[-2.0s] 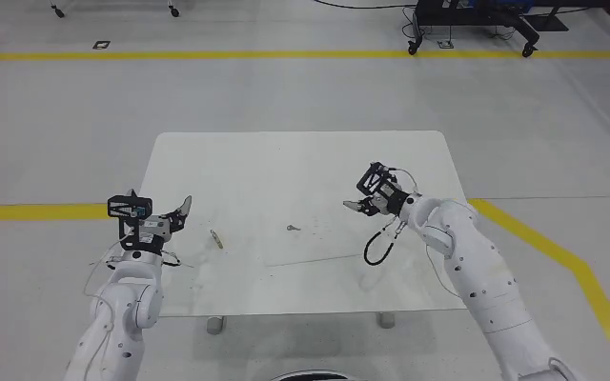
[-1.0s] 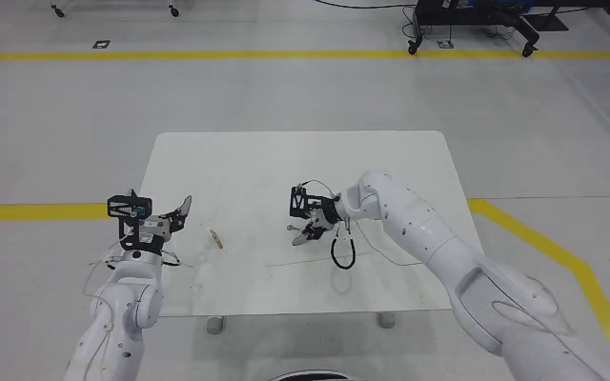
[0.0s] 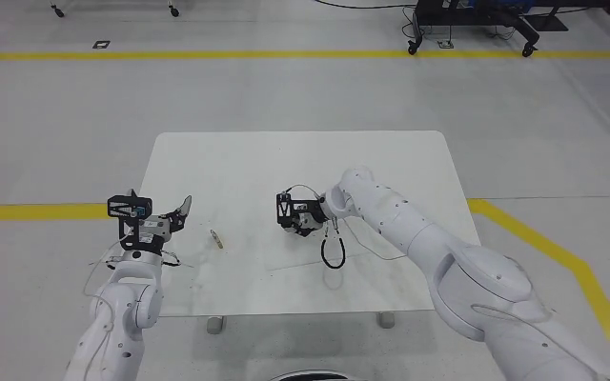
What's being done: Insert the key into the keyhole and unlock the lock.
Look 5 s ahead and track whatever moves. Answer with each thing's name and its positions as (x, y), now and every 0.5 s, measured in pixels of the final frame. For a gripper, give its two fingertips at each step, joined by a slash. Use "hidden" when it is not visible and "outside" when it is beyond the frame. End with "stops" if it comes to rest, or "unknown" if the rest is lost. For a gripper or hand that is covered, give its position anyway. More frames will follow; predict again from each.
small silver key: hidden hidden (342, 161) (364, 168) (347, 163) (331, 158) (313, 170) (294, 179) (285, 186) (280, 190) (277, 192)
robot's left gripper: (133, 192)/(196, 199) (133, 192)/(196, 199) (133, 192)/(196, 199) (133, 192)/(196, 199) (208, 196)/(249, 210) (262, 209)/(279, 221) (270, 207)/(259, 207) (279, 206)/(277, 208) (275, 200)/(275, 198) stops
robot's right gripper: (284, 231)/(284, 231) (284, 203)/(284, 203) (342, 154)/(342, 153) (366, 159)/(366, 159) (341, 161)/(341, 161) (337, 146)/(337, 146) (318, 157)/(318, 157) (297, 165)/(297, 165) (284, 173)/(284, 173) (279, 178)/(279, 178) (277, 182)/(277, 182)

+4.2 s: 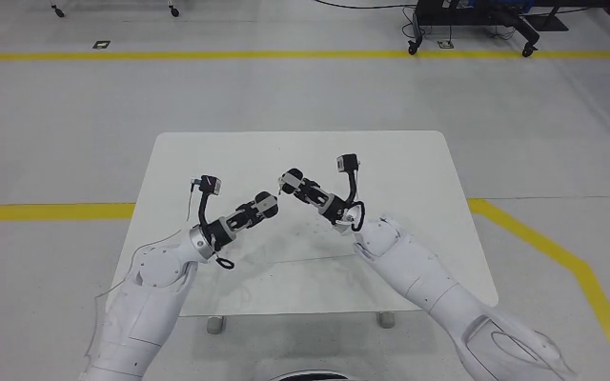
small silver key: (281, 189) (279, 191) (277, 193) (277, 193) (279, 195) (281, 197) stops
robot's right gripper: (282, 174)/(282, 174) (279, 179)/(279, 179) (277, 183)/(277, 183) (277, 184)/(277, 184) (282, 188)/(282, 188) (283, 198)/(283, 198) (284, 198)/(284, 198) (282, 201)/(282, 201) stops

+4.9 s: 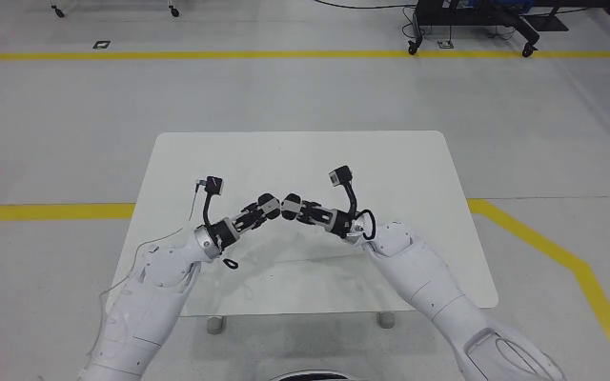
small silver key: (280, 203) (301, 192) (323, 181) (333, 176) stops
brass padlock: hidden hidden (216, 239) (216, 239) (216, 239) (216, 239) (216, 239) (217, 238) (224, 228) (246, 210) (268, 192)
robot's left gripper: (279, 201)/(279, 201) (266, 196)/(270, 194) (230, 184)/(231, 181) (203, 191)/(222, 201) (168, 240)/(220, 257) (190, 237)/(233, 245) (207, 238)/(224, 240) (213, 234)/(220, 235) (221, 228)/(221, 228) (247, 200)/(247, 200) (269, 185)/(269, 185)
robot's right gripper: (280, 203)/(280, 203) (292, 194)/(292, 194) (338, 176)/(338, 176) stops

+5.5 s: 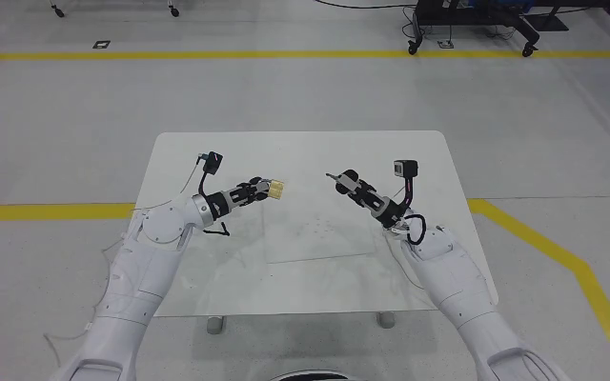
small silver key: (333, 176) (329, 167) (319, 157) (305, 161) (312, 163) (322, 162) (328, 164) (327, 174) (323, 173) (319, 171) (317, 170)
brass padlock: (273, 189) (294, 178) (303, 179) (299, 185) (299, 180) (301, 175) (303, 162) (304, 156) stops
robot's left gripper: (269, 185)/(269, 185) (290, 174)/(290, 174) (300, 175)/(300, 175) (301, 179)/(301, 178) (302, 171)/(301, 170) (307, 171)/(307, 171) (311, 152)/(311, 152) (303, 145)/(303, 145) (305, 147)/(305, 146) stops
robot's right gripper: (338, 176)/(338, 176) (337, 166)/(337, 166) (327, 153)/(327, 153) (311, 157)/(311, 157) (314, 162)/(314, 162) (326, 162)/(326, 162) (335, 169)/(335, 169) (328, 173)/(329, 173) (322, 174)/(322, 174) (320, 172)/(320, 172) (323, 168)/(324, 169)

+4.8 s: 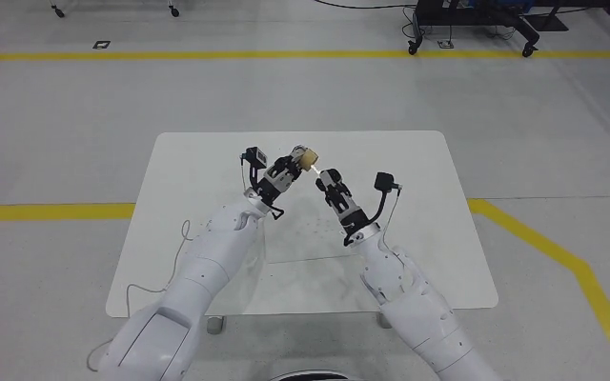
robot's right gripper: (321, 171)/(321, 171) (323, 169)/(324, 169) (321, 168)/(322, 168) (321, 167)/(321, 167) (320, 167)/(320, 168) (323, 168)/(323, 168) (333, 166)/(331, 175) (337, 168)/(333, 181) (327, 166)/(319, 185) (311, 170)/(308, 179) (309, 172)/(307, 177)

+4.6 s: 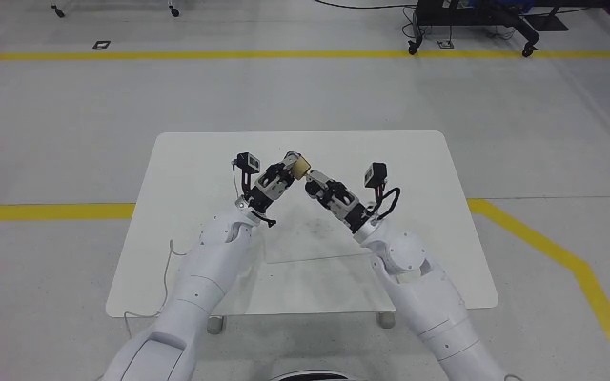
robot's right gripper: (311, 170)/(309, 178) (309, 173)/(308, 174) (312, 171)/(311, 171) (310, 172)/(309, 173) (316, 164)/(308, 182) (320, 170)/(320, 170) (300, 169)/(300, 170) (304, 167)/(304, 167) (306, 170)/(306, 171) (305, 172)/(303, 179) (303, 177)/(303, 178)

